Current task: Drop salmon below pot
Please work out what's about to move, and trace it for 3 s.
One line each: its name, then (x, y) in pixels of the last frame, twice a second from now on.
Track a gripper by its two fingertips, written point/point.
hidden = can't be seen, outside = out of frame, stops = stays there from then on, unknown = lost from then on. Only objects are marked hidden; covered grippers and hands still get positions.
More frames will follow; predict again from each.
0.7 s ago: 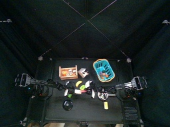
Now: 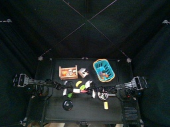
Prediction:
red toy salmon slice: (84, 91) (87, 91) (90, 90) (93, 89) (93, 87) (92, 86) (90, 89)
robot's right gripper: (85, 93)/(85, 90) (87, 92)/(88, 89) (92, 92)/(93, 89) (94, 90)/(95, 87) (94, 87)/(95, 86) (92, 86)/(93, 84) (91, 90)/(92, 87)

